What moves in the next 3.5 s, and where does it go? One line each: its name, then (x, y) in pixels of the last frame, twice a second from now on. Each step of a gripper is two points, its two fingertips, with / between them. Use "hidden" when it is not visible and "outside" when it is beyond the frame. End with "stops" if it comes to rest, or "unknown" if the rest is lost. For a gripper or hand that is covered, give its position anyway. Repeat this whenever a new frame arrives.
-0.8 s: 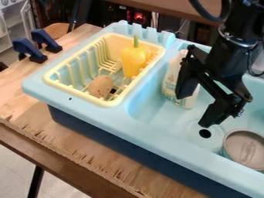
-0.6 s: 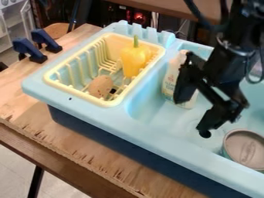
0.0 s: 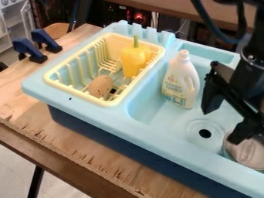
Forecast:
tuna can: (245, 154) (245, 154) (245, 154) (244, 153) (240, 149) (225, 141) (217, 138) (209, 135)
black robot gripper: (205, 113)/(231, 142) (226, 120)/(258, 144) (236, 129)/(262, 149) (232, 142)/(262, 158) (222, 143)/(260, 158) (210, 132)/(244, 151) (188, 124)/(220, 143) (166, 115)/(196, 136)

